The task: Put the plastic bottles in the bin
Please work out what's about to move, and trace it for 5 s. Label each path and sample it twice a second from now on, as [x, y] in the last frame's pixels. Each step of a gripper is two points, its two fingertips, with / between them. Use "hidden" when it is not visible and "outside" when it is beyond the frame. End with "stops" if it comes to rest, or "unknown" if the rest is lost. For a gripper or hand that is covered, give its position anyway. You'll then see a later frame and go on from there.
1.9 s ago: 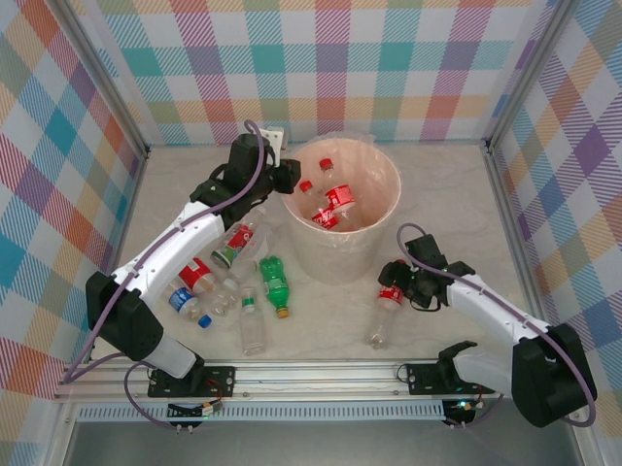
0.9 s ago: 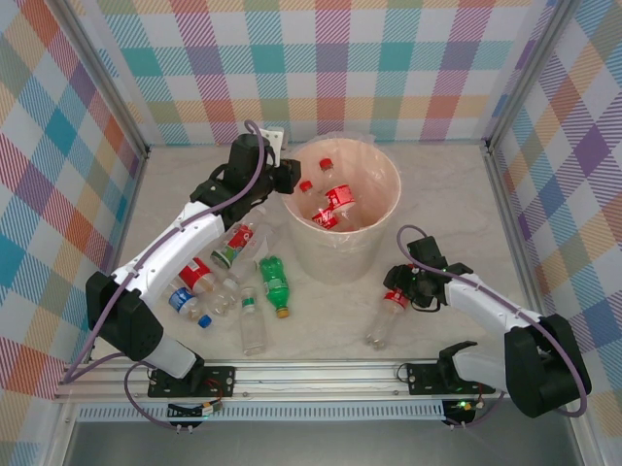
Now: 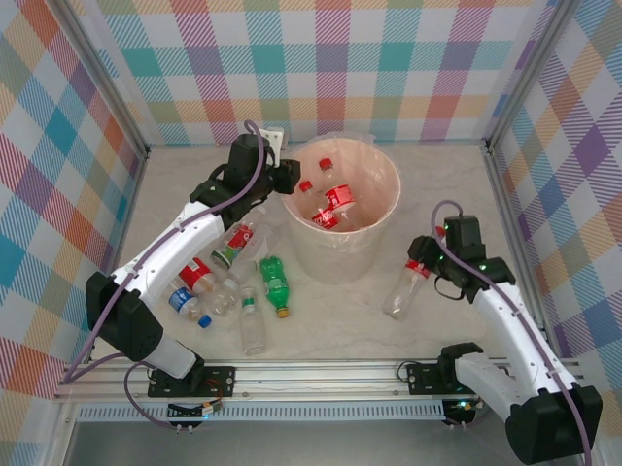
translucent lined bin: [340, 208] [340, 208] [340, 208] [340, 208] [339, 208] [339, 209] [340, 209] [344, 210] [348, 210] [352, 211] [357, 212]
red-capped cola bottle: [412, 276] [439, 191] [391, 138] [334, 174] [327, 185] [321, 195] [318, 203] [321, 206] [325, 210] [328, 212] [332, 215]
red-capped cola bottle: [340, 198] [340, 198] [340, 198] [340, 198] [341, 200] [342, 201] [345, 202] [349, 204] [352, 205] [357, 206] [362, 208]
red-capped cola bottle: [323, 215] [323, 215] [323, 215] [323, 215] [323, 215] [323, 215] [324, 216] [327, 216] [330, 216] [333, 217] [337, 218]
robot's left gripper: [290, 167]/[298, 168] [289, 168]/[297, 169] [289, 168]/[297, 169] [289, 168]/[297, 169] [290, 169]/[298, 170] [290, 169]/[298, 170] [289, 169]/[298, 170] [290, 169]/[298, 170] [291, 170]/[299, 171] [304, 169]/[317, 172] [294, 173]/[326, 182]
robot's right gripper: [415, 249]/[432, 258] [461, 157]/[485, 162] [362, 106]/[382, 99] [321, 163]/[336, 158] [322, 182]/[337, 177] [330, 172]/[354, 165] [309, 190]/[323, 186] [322, 178]/[343, 172] [413, 197]/[436, 201] [405, 198]/[426, 205] [401, 193]/[418, 199]

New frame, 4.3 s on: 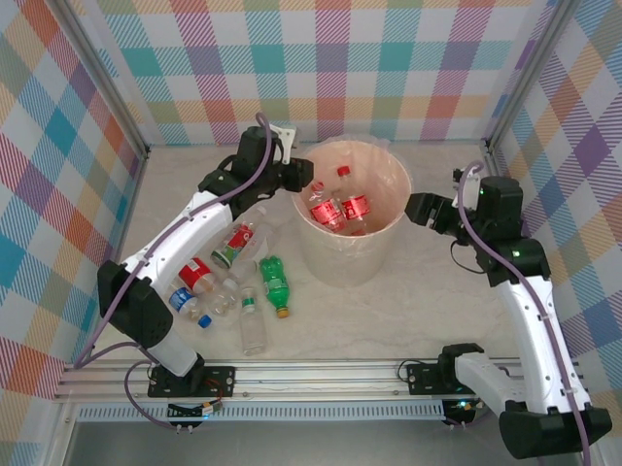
red-capped cola bottle: [327, 212] [331, 214] [332, 215] [332, 215] [332, 215] [332, 215] [332, 215] [332, 216] [335, 223] stops
red-capped cola bottle: [355, 206] [360, 207] [362, 208] [362, 208] [362, 208] [361, 208] [361, 209] [361, 209] [362, 214] stops
red-capped cola bottle: [331, 217] [336, 218] [337, 218] [337, 218] [337, 218] [337, 219] [337, 219] [337, 219] [339, 226] stops
blue-label bottle: [183, 301] [183, 301] [183, 301] [183, 301] [183, 301] [187, 298] [191, 294] [196, 285] [187, 272] [177, 232] [204, 172]
yellow-capped red-label bottle: [202, 282] [202, 282] [202, 282] [202, 282] [202, 282] [206, 278] [210, 273] [216, 267] stops
bottle with red and green label: [237, 240] [237, 240] [237, 240] [237, 240] [237, 240] [239, 239] [242, 237] [248, 233] stops
clear plastic bottle: [251, 256] [251, 256] [251, 256] [251, 256] [251, 256] [254, 255] [258, 253] [264, 249] stops
robot's left gripper: [302, 169]/[312, 170] [297, 171]/[325, 177] [279, 177]/[313, 187] [214, 191]/[253, 188] [149, 273]/[175, 244] [173, 312]/[187, 283] [184, 309]/[196, 284] [192, 297]/[203, 277] [180, 282]/[190, 266] [167, 238]/[178, 223] [199, 178]/[210, 168]
robot's right gripper: [409, 201]/[432, 206] [402, 194]/[421, 201] [401, 191]/[416, 197] [400, 190]/[415, 196] [399, 190]/[414, 195] [396, 190]/[411, 195] [396, 191]/[411, 195] [396, 191]/[411, 196] [399, 202]/[414, 208] [402, 193]/[424, 203] [414, 193]/[435, 202]

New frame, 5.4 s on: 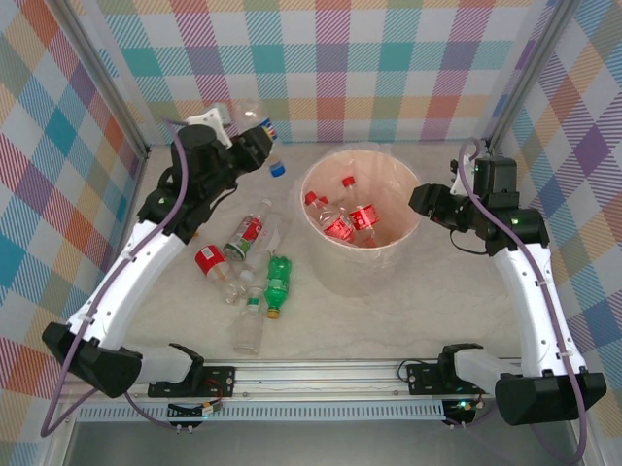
blue-label bottle: [259, 136] [318, 160] [357, 189] [363, 210] [374, 223] [381, 230] stops
yellow-capped red-label bottle: [216, 268] [216, 268] [216, 268] [216, 268] [216, 268] [216, 268] [216, 268] [216, 268] [216, 268] [212, 263] [206, 257]
robot's left gripper: [254, 140]/[265, 134] [327, 140]/[339, 141] [350, 186]/[361, 189] [359, 210]/[370, 215] [355, 206]/[381, 218] [346, 195]/[372, 207] [216, 160]/[254, 157] [177, 260]/[198, 238] [187, 261]/[206, 239] [194, 269]/[211, 247] [201, 268]/[215, 247]

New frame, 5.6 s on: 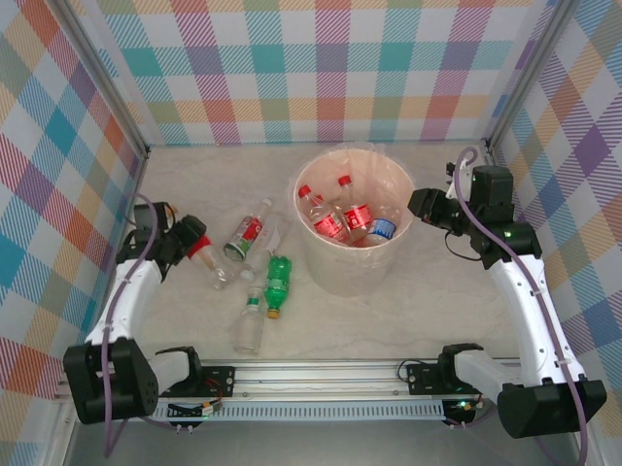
translucent lined bin: [353, 218] [349, 220] [346, 220] [344, 220] [341, 221] stops
red-capped cola bottle: [328, 223] [325, 225] [321, 225] [318, 225] [316, 225] stops
red-capped cola bottle: [358, 217] [354, 217] [351, 218] [349, 218] [347, 218] stops
red-capped cola bottle: [334, 226] [331, 227] [328, 228] [325, 228] hidden hidden hidden hidden hidden [319, 229] [319, 229]
blue-label bottle: [381, 229] [377, 230] [374, 231] stops
yellow-capped red-label bottle: [200, 250] [230, 184] [273, 150] [335, 165] [355, 196] [356, 204] stops
robot's left gripper: [184, 246]/[198, 229] [179, 173]/[196, 161] [283, 130]/[301, 128] [335, 161]/[352, 164] [349, 188]/[364, 195] [346, 191]/[364, 202] [344, 183]/[369, 197] [352, 184]/[367, 189] [342, 190]/[363, 197] [307, 169]/[340, 182] [207, 180]/[241, 173]
robot's right gripper: [408, 200]/[414, 202] [403, 201]/[410, 204] [401, 202]/[407, 204] [398, 203]/[405, 205] [396, 201]/[402, 203] [394, 198]/[401, 201] stops

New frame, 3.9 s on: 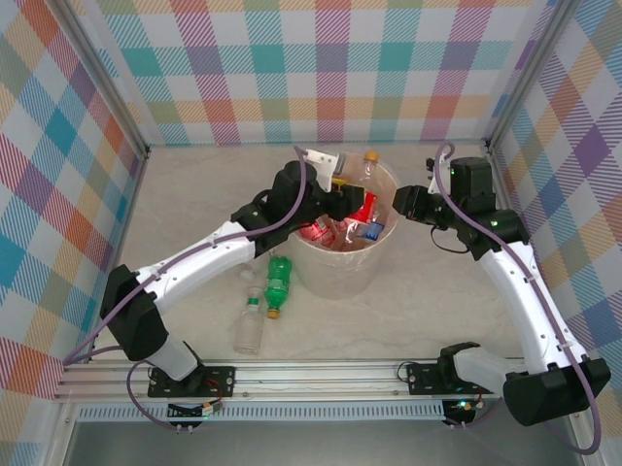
bottle with red and green label: hidden hidden [248, 231] [248, 231] [247, 230] [244, 229] [237, 224] [234, 210] [236, 194] [256, 166] [291, 153]
robot's left gripper: [348, 186]/[363, 191] [323, 176]/[355, 191] [216, 166]/[252, 163] [212, 221]/[243, 213] [216, 239]/[247, 232] [222, 243]/[250, 236] [225, 246]/[248, 240] [229, 241]/[247, 235] [223, 221]/[240, 215] [232, 211]/[249, 207] [284, 183]/[298, 187]

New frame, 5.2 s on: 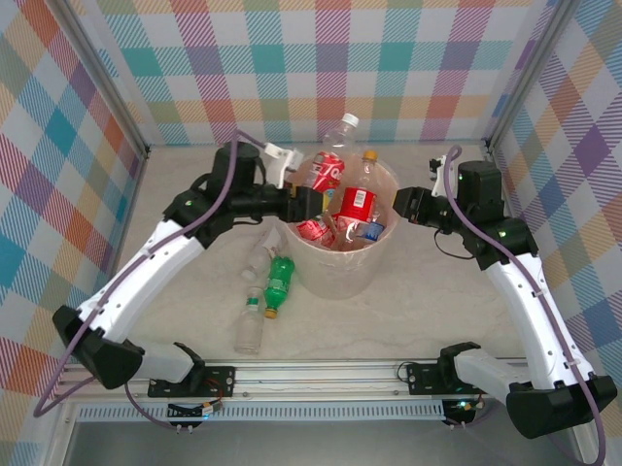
yellow-capped red-label bottle: [358, 204] [357, 204] [360, 205] [366, 206] stops
bottle with red and green label: [327, 169] [327, 186] [328, 201] [330, 215] stops
clear plastic bottle: [264, 247] [264, 247] [264, 247] [264, 247] [264, 247] [264, 247] [264, 247] [263, 246] [262, 246] [259, 249] [250, 237]
robot's left gripper: [313, 197]/[327, 201] [313, 198]/[337, 205] [313, 176]/[338, 182] [325, 193]/[337, 196] [326, 197]/[342, 200] [306, 177]/[334, 185] [210, 211]/[242, 207] [236, 241]/[268, 237] [247, 250]/[276, 245] [244, 250]/[268, 247] [238, 238]/[257, 238]
robot's right gripper: [392, 199]/[399, 200] [391, 196]/[398, 198] [390, 193]/[397, 195] [390, 193]/[397, 195] [389, 193]/[397, 195] [388, 187]/[409, 191] [398, 192]/[421, 195] [407, 211]/[429, 213] [405, 215]/[426, 218] [404, 215]/[425, 218] [397, 206]/[417, 210]

